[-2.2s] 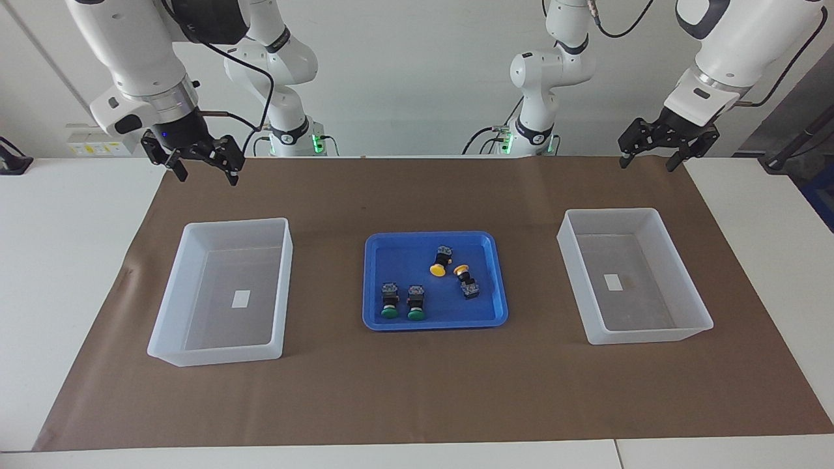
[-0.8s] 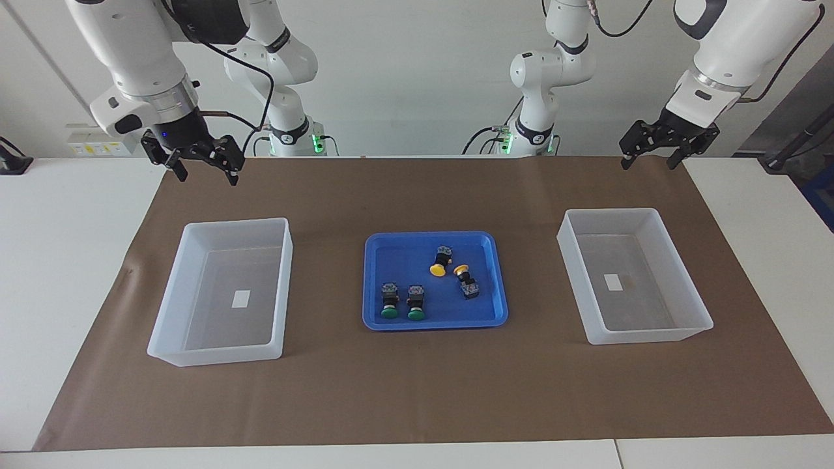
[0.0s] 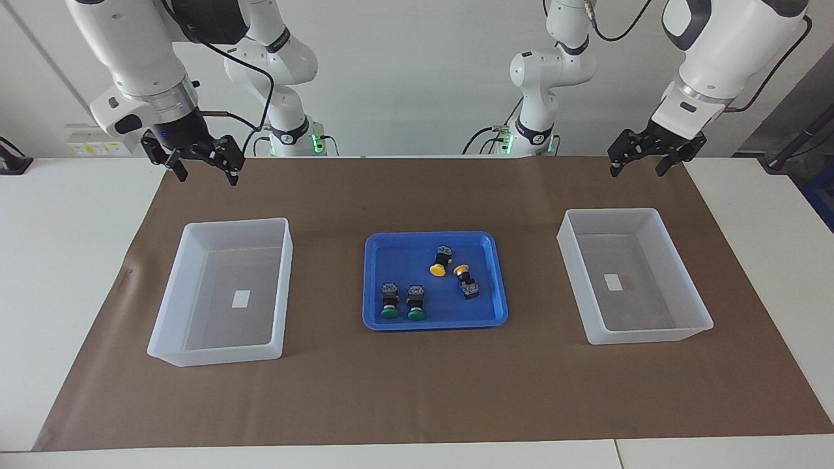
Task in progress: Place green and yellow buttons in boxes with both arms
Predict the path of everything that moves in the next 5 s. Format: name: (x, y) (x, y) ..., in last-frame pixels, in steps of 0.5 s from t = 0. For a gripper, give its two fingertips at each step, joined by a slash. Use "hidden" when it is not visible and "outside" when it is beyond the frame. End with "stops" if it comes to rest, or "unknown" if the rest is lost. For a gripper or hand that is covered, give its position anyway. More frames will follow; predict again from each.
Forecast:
yellow push button: (467, 281) (467, 281) (467, 281) (467, 281) (467, 281) (467, 281) (465, 282) (523, 267) (596, 255) (626, 261) (627, 266)
robot's left gripper: (580, 214)/(618, 206) (528, 265)/(557, 250) (463, 287)/(491, 270) (460, 299)/(487, 281) (456, 298)/(482, 282) (453, 295)/(475, 282) (461, 293)/(474, 285) (516, 277)/(530, 268) (607, 262)/(622, 255) (625, 272)/(640, 268) (620, 273)/(635, 269)
robot's right gripper: (186, 178)/(233, 182) (186, 178)/(233, 182) (186, 178)/(233, 182) (186, 178)/(233, 182) (186, 178)/(233, 182) (186, 178)/(233, 182) (186, 178)/(233, 182) (186, 178)/(233, 182) (186, 178)/(233, 182) (178, 176)/(224, 181) (223, 202)/(270, 203)

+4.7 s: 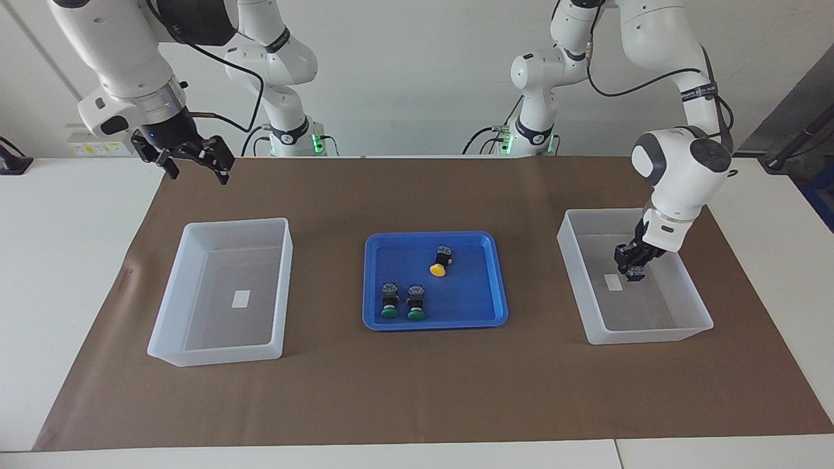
yellow push button: (631, 264) (625, 267) (615, 275) stops
green push button: (390, 301) (390, 301) (390, 301) (390, 301) (391, 300) (385, 298) (332, 290) (256, 284) (235, 291) (237, 313) (238, 321)
robot's left gripper: (623, 272)/(638, 268) (620, 273)/(636, 268) (617, 271)/(648, 263) (626, 255)/(661, 248) (588, 247)/(628, 245) (530, 243)/(571, 247) (481, 243)/(520, 253) (436, 251)/(470, 265) (426, 252)/(457, 266) (428, 252)/(453, 263) (438, 258)/(453, 264)
robot's right gripper: (181, 177)/(227, 182) (260, 220)/(305, 219) (330, 275)/(369, 273) (361, 291)/(392, 288) (379, 298)/(404, 294) (384, 300)/(399, 297) (327, 287)/(345, 286) (238, 277)/(257, 276) (230, 291)/(248, 289) (230, 313)/(248, 311) (225, 321)/(249, 318)

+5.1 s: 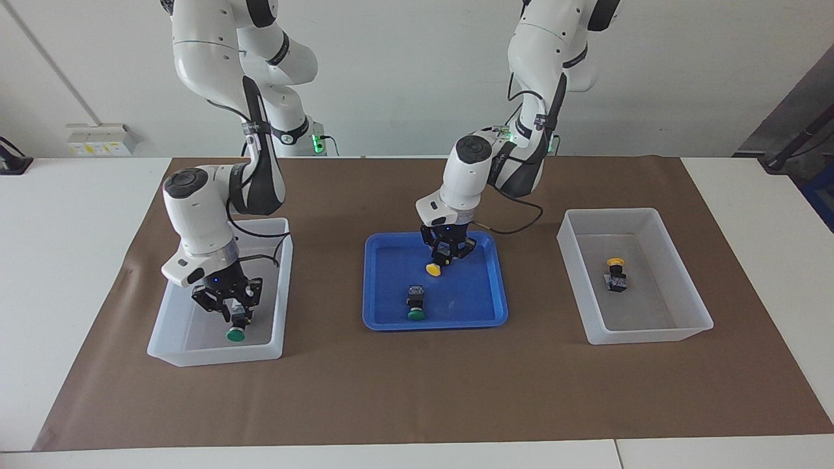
yellow push button: (438, 261) (497, 260) (608, 255) (627, 249) (610, 253) (597, 261) stops
green push button: (416, 304) (416, 304) (416, 304) (416, 304) (416, 304) (416, 303) (411, 302) (364, 297) (278, 295) (218, 306) (223, 325)
robot's left gripper: (445, 260)/(460, 265) (513, 248)/(530, 251) (615, 250)/(632, 250) (617, 243)/(631, 243) (602, 248)/(618, 248) (601, 248)/(634, 246) (619, 229)/(657, 229) (607, 200)/(648, 202) (628, 174)/(672, 175) (623, 172)/(666, 173) (626, 161)/(670, 162)
robot's right gripper: (220, 323)/(250, 319) (223, 288)/(268, 284) (301, 280)/(343, 277) (363, 297)/(402, 292) (385, 307)/(422, 300) (399, 303)/(431, 296) (402, 303)/(421, 299) (356, 292)/(373, 291) (247, 277)/(267, 276) (208, 302)/(226, 301) (215, 322)/(232, 320)

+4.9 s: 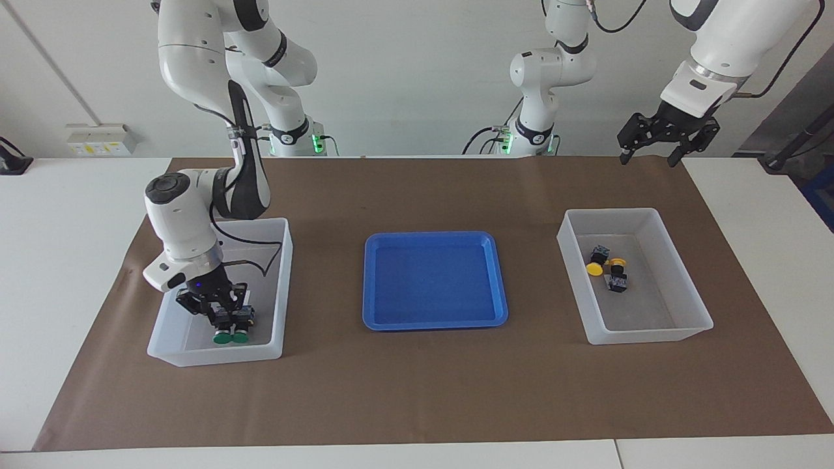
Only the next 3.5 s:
robot's right gripper: (215, 321)/(232, 320) (199, 320)/(239, 316) (181, 281)/(225, 282) (188, 217)/(236, 219) (183, 187)/(230, 191) stops

